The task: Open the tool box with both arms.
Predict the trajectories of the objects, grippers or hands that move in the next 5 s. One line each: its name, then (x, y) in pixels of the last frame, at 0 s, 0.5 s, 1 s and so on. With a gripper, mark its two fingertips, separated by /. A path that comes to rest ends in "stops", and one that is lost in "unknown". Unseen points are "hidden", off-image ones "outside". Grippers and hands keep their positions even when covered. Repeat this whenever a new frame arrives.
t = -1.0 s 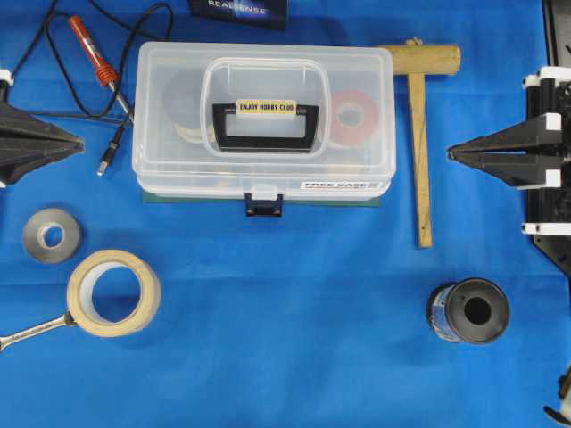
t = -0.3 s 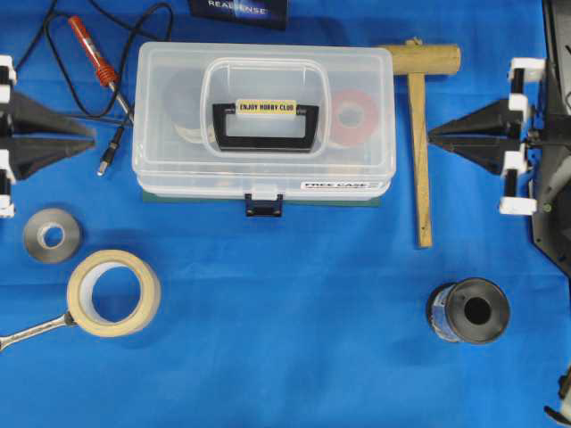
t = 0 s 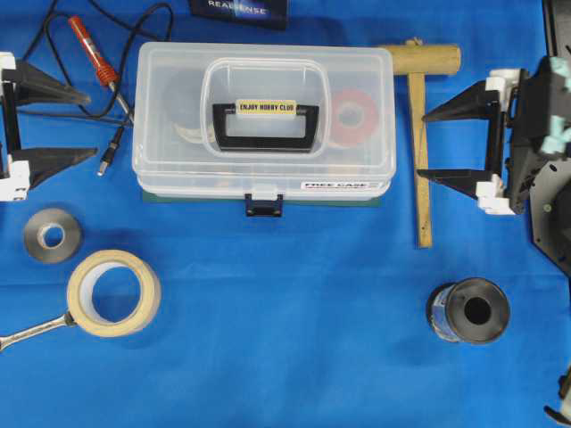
translucent plastic tool box: (264, 121) (264, 121) (264, 120) (264, 117) (263, 115) (262, 111) (262, 107) (263, 102) (263, 95) (264, 89) (264, 86)
robot's left gripper: (89, 93)/(99, 158) (105, 100)/(118, 160) (120, 92)/(133, 153) (121, 88)/(135, 149) (114, 69)/(130, 132) (106, 53)/(125, 116) (100, 31)/(124, 95) outside/(121, 53) outside/(131, 31) outside outside
robot's right gripper: (419, 177)/(428, 114) (405, 167)/(419, 109) (387, 162)/(401, 104) (387, 159)/(402, 101) (395, 141)/(411, 80) (395, 125)/(414, 63) (396, 103)/(418, 41) (400, 62)/(430, 2) (402, 35)/outside (395, 9)/outside outside

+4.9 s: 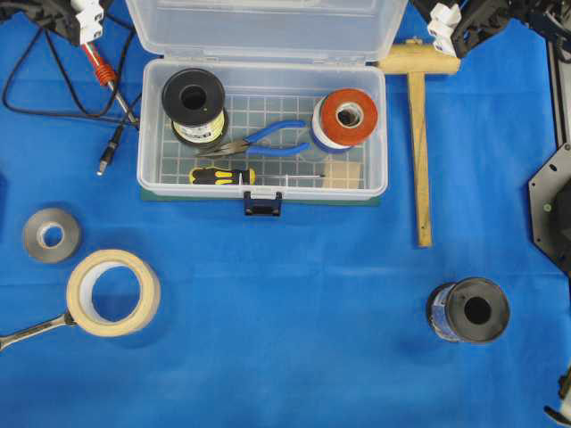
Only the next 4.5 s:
robot's left gripper: outside outside outside outside (92, 8)/(123, 65) (113, 100)/(120, 168) (98, 119)/(99, 188) (63, 132)/(61, 199) stops
robot's right gripper: outside outside outside outside (397, 92)/(422, 34) (388, 195)/(390, 128) (414, 200)/(415, 133) (460, 202)/(462, 135) stops

